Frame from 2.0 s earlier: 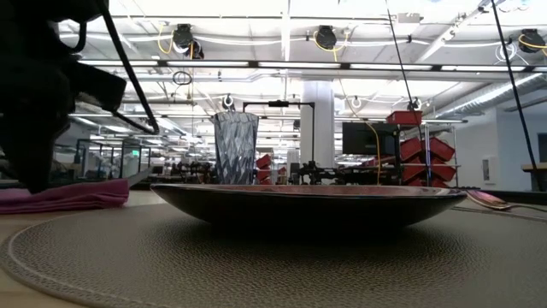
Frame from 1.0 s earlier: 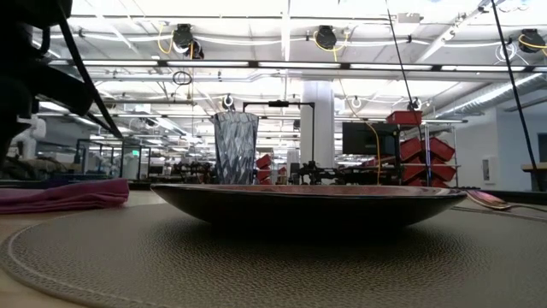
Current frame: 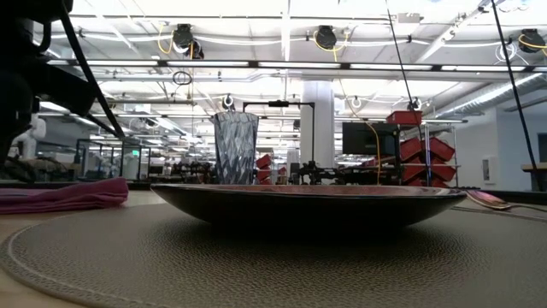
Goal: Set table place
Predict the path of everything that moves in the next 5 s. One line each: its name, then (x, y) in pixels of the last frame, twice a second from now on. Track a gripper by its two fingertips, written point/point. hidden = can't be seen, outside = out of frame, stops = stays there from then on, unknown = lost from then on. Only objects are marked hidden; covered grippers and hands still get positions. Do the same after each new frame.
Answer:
metal fork: (58, 184) (58, 184) (58, 184) (61, 184) (80, 186) (109, 190) (108, 191) (107, 191) (106, 191) (103, 190) (98, 190)
robot's left gripper: outside outside outside outside outside outside outside (37, 123)/(37, 123) (67, 81)/(67, 81) (63, 48)/(63, 48) (63, 39)/(63, 38)
robot's right gripper: outside outside outside outside outside outside (181, 38)/(186, 36) (138, 153)/(142, 151) (129, 177)/(133, 176) (137, 201)/(140, 199) (128, 196)/(132, 195)

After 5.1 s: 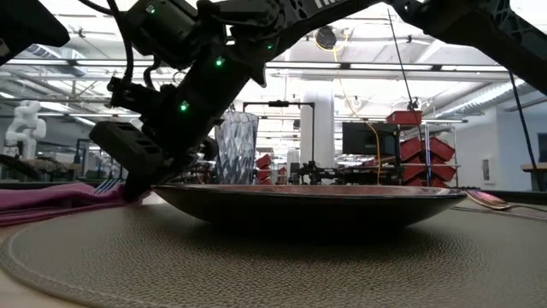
robot's left gripper: (64, 38)/(64, 38) (64, 33)/(64, 33) (88, 4)/(88, 4) (159, 70)/(159, 70) (150, 73)/(150, 73) (106, 101)/(106, 101) (109, 96)/(109, 96) (109, 97)/(109, 97) (110, 97)/(110, 97) (113, 97)/(113, 97) (117, 95)/(117, 95)
robot's right gripper: (128, 196)/(132, 195) (159, 142)/(162, 140) (272, 78)/(274, 75) (292, 80)/(294, 75) (256, 99)/(253, 95) (246, 100)/(244, 99) (244, 124)/(241, 122) (240, 128)/(237, 126) (240, 113)/(237, 110) (243, 109)/(241, 107) (237, 118)/(236, 117)

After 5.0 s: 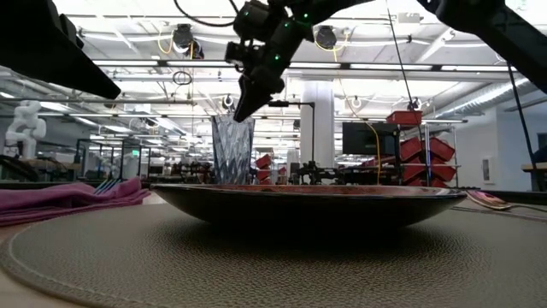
faceted blue-grey tumbler: (232, 154) (240, 154) (276, 133) (330, 108) (384, 136) (406, 148) (406, 148) (403, 150) stops
robot's left gripper: (117, 95)/(117, 95) (118, 94)/(118, 94) (118, 93)/(118, 93) (118, 92)/(118, 92) (119, 90)/(119, 90) (132, 85)/(132, 85) (133, 79)/(133, 79) (130, 75)/(130, 75) stops
robot's right gripper: (237, 118)/(236, 117) (239, 131)/(239, 130) (273, 112)/(273, 112) (326, 78)/(326, 78) (389, 113)/(389, 113) (406, 118)/(406, 118) (406, 119)/(406, 119) (402, 120)/(401, 120) (404, 124)/(402, 127) (406, 118)/(401, 122) (401, 74)/(398, 82)

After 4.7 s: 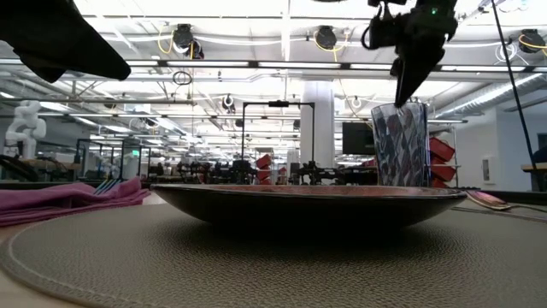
robot's left gripper: (127, 72)/(127, 72) (128, 72)/(128, 72) (143, 10)/(143, 10) outside (120, 2)/(120, 2) (127, 31)/(127, 31) (132, 43)/(132, 43) (150, 23)/(150, 23) (181, 47)/(181, 47) (193, 61)/(193, 61) (204, 70)/(204, 70)
robot's right gripper: (402, 104)/(399, 109) (404, 49)/(401, 57) outside (483, 16)/(479, 24) (477, 41)/(477, 46) (488, 37)/(489, 43) (524, 18)/(526, 25) outside outside/(447, 6) (421, 52)/(418, 63) (410, 83)/(409, 86)

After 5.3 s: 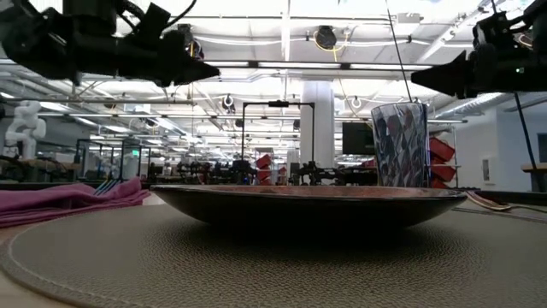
robot's left gripper: (218, 69)/(218, 69) (191, 74)/(191, 74) (150, 95)/(150, 95) stops
robot's right gripper: (409, 80)/(409, 82) (408, 94)/(409, 96) (408, 92)/(409, 96) (408, 96)/(409, 98) stops

